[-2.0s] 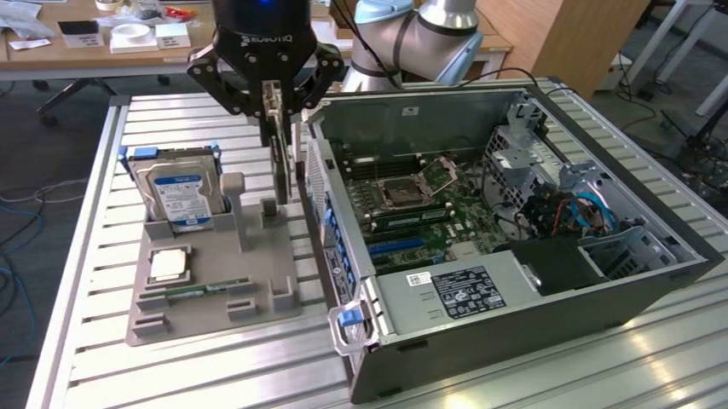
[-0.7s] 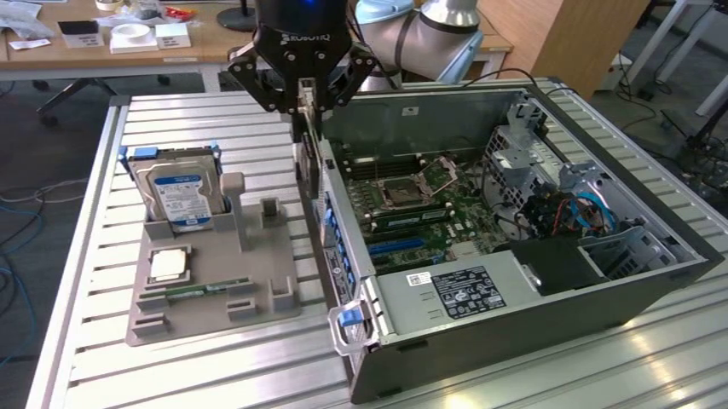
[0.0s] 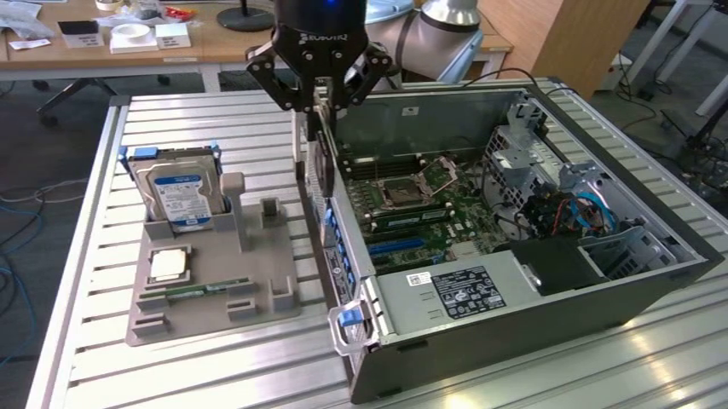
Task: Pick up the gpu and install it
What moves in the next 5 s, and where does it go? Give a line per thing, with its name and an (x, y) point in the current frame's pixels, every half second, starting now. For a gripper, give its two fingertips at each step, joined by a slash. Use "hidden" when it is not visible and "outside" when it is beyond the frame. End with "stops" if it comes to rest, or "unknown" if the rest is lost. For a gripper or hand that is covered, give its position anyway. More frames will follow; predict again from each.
graphics card with black fan: (324, 140) (337, 138) (350, 137) (363, 135) (377, 134) (390, 132) (402, 131) (413, 130) (424, 128) (436, 127) (446, 126)
gripper: (329, 136)/(314, 137) (341, 135)/(326, 136) (354, 134)/(339, 135) (365, 132)/(351, 134) (377, 131)/(363, 132) (389, 130)/(375, 131) (402, 129)/(388, 130) (414, 127)/(401, 129) (427, 126)/(413, 127) (438, 125)/(425, 126) (449, 124)/(436, 125)

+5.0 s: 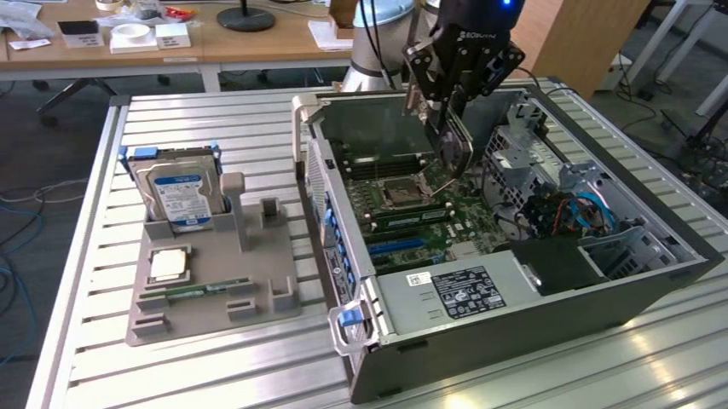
graphics card with black fan: (446, 126) (447, 125) (448, 125) (453, 125) (459, 125) (466, 124) (471, 123) (475, 123) (479, 122) (484, 122) (488, 121)
gripper: (449, 124)/(436, 125) (451, 124)/(438, 125) (451, 124)/(438, 125) (455, 123)/(442, 124) (463, 123)/(450, 124) (470, 122)/(458, 123) (475, 121)/(462, 123) (479, 121)/(467, 122) (484, 121)/(472, 122) (488, 120)/(476, 121) (492, 120)/(480, 121)

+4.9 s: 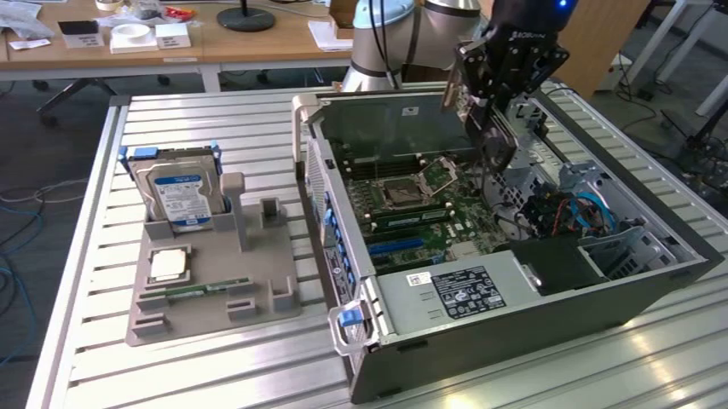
graphics card with black fan: (487, 122) (491, 121) (495, 120) (497, 120) (500, 120) (502, 119) (503, 119) (504, 119) (506, 119) (510, 118) (513, 118)
gripper: (491, 120)/(479, 121) (494, 119)/(483, 120) (498, 119)/(487, 120) (502, 119)/(491, 120) (506, 118)/(494, 119) (507, 118)/(495, 119) (507, 118)/(495, 119) (507, 118)/(495, 119) (510, 118)/(498, 119) (513, 118)/(502, 119) (519, 117)/(507, 118)

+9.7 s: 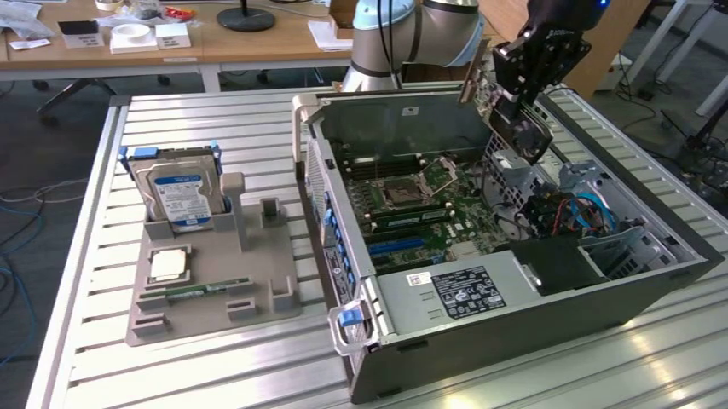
graphics card with black fan: (512, 114) (509, 114) (507, 114) (505, 114) (503, 114) (501, 115) (500, 115) stops

